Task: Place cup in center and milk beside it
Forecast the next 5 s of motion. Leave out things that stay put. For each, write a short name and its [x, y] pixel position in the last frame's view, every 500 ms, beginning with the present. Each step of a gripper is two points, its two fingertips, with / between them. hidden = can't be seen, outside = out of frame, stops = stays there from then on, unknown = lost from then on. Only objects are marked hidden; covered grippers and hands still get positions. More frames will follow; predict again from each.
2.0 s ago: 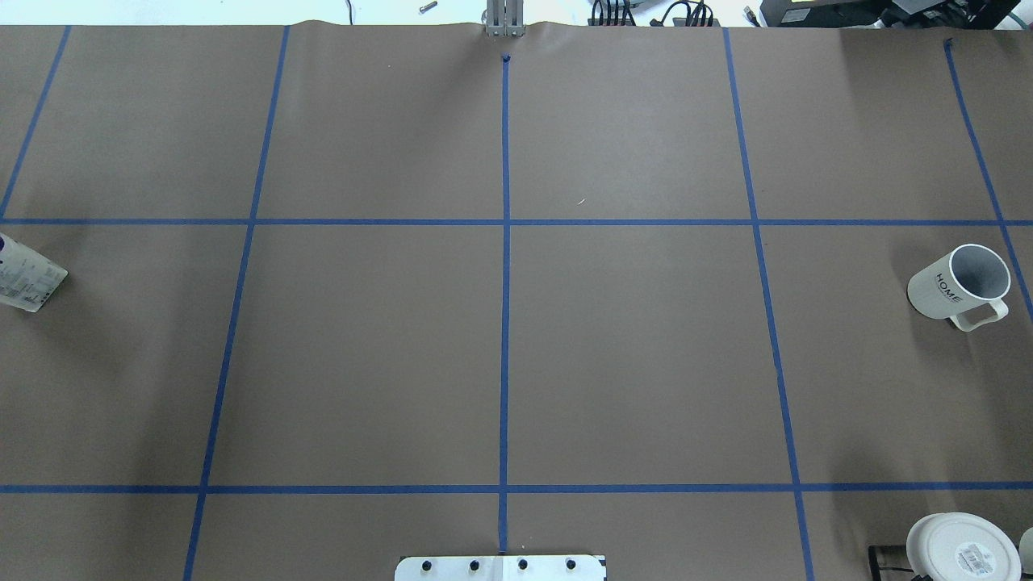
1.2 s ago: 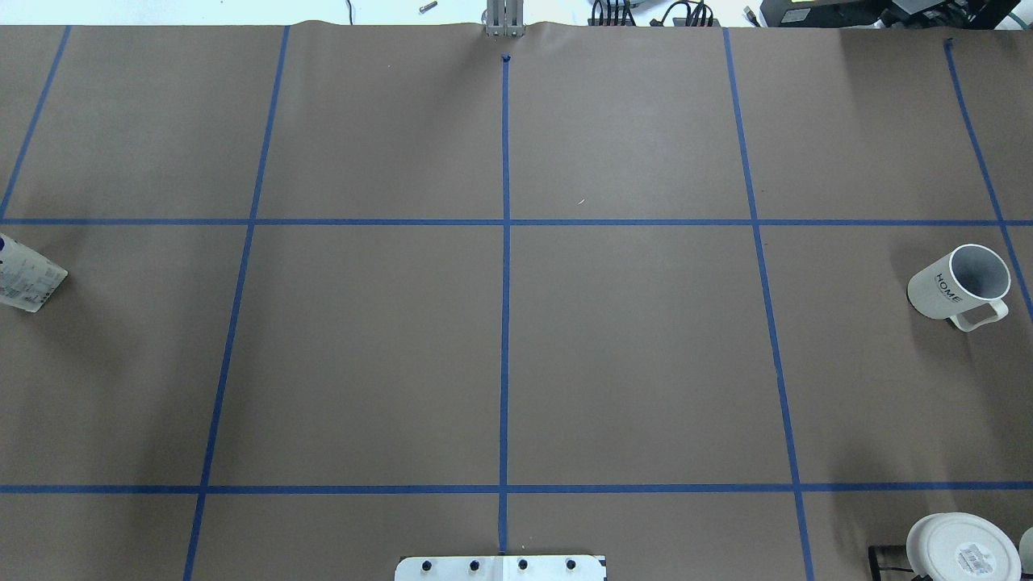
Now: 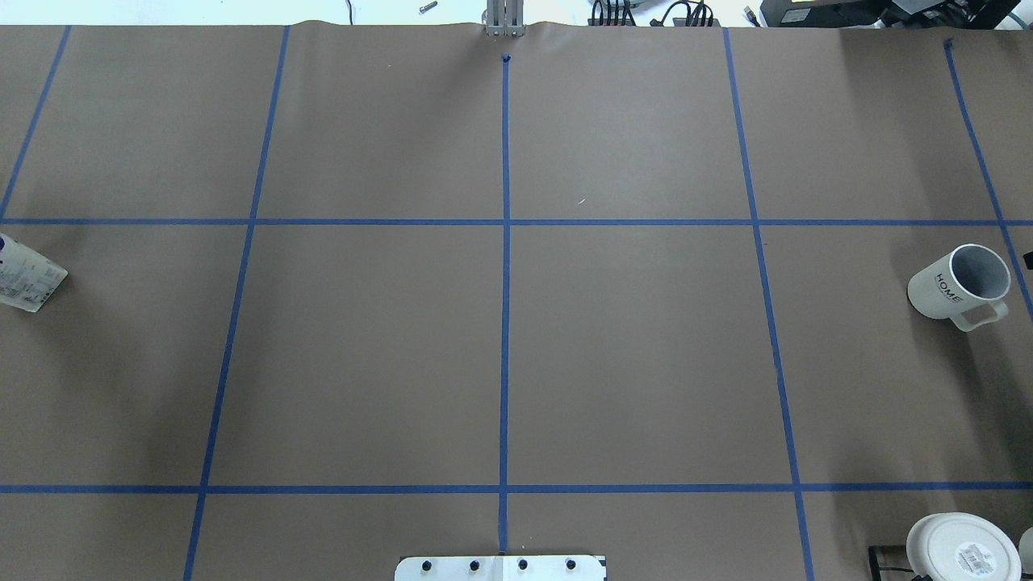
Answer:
white mug: [959, 286] [959, 286] [955, 287] [944, 278] [827, 227] [682, 229] [582, 272] [527, 294] [519, 298] stops
robot's right gripper: outside [986, 281]/outside [984, 290]/[1002, 288] [972, 271]/[975, 271] [847, 204]/[850, 204] [660, 228]/[663, 229] [591, 275]/[594, 276] [554, 296]/[557, 297] [547, 302]/[549, 302] [535, 302]/[538, 303] [509, 269]/[552, 279]

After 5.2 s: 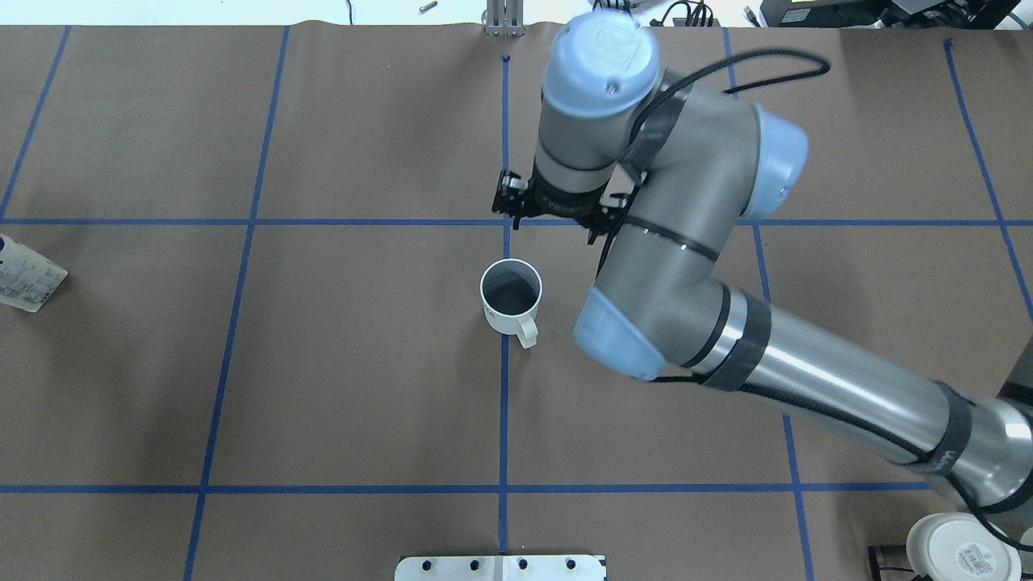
blue and white milk carton: [19, 271] [19, 271] [19, 271] [19, 271] [19, 271] [19, 271] [19, 271] [19, 271] [19, 271] [38, 258] [90, 237]
robot's left gripper: outside outside outside outside outside outside outside outside outside outside/[3, 245] [26, 196]/[54, 194]
robot's right gripper: [525, 221]/[589, 234] [737, 101]/[809, 100] [1007, 139]/outside outside outside stops

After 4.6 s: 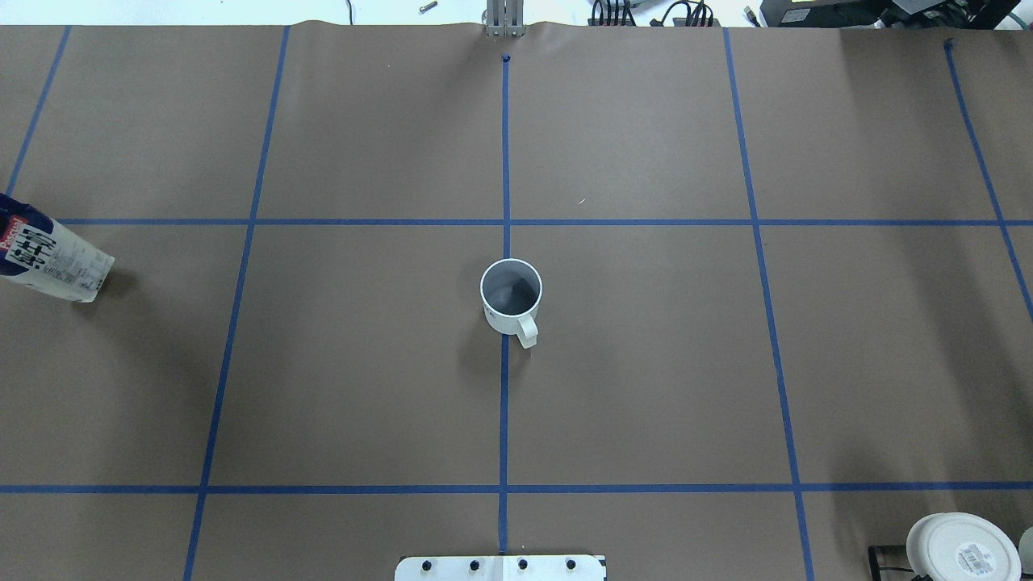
blue and white milk carton: [45, 253] [109, 231] [200, 225] [335, 253] [418, 278] [436, 283] stops
robot's left gripper: outside/[14, 226] [39, 195]/[67, 192] [166, 202]/[195, 195] [325, 234]/[359, 228] [398, 259]/[432, 256] [419, 269]/[452, 268] [409, 267]/[460, 265] [388, 249]/[461, 249] [243, 193]/[314, 206] outside/[55, 142] outside

